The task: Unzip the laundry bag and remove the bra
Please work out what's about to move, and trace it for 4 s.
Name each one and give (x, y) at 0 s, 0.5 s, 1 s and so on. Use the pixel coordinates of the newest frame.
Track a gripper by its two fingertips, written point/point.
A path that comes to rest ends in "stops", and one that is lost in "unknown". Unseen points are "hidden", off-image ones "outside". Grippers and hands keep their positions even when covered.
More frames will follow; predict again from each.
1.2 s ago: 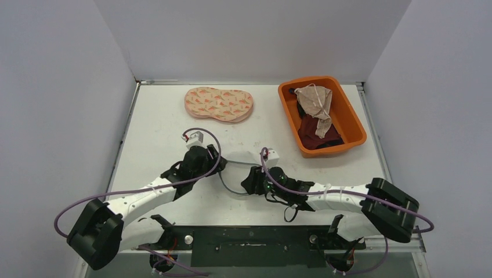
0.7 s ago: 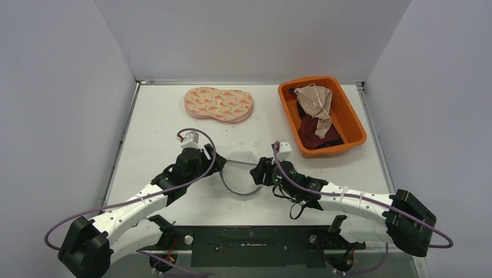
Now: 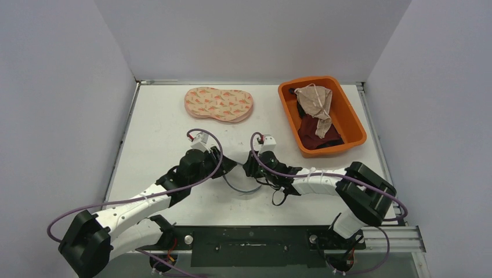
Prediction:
robot's left gripper: (232, 164)/(236, 162) (231, 164)/(234, 163) (228, 173)/(229, 172) (228, 173)/(228, 173) (225, 174)/(227, 173) (225, 177)/(227, 176) (221, 177)/(228, 175) (201, 167)/(217, 162) (175, 167)/(194, 157)
robot's right gripper: (244, 166)/(249, 165) (243, 167)/(248, 167) (241, 168)/(246, 167) (239, 169)/(245, 168) (235, 170)/(242, 168) (242, 181)/(248, 180) (243, 180)/(253, 178) (269, 164)/(287, 161) (297, 155)/(313, 159)

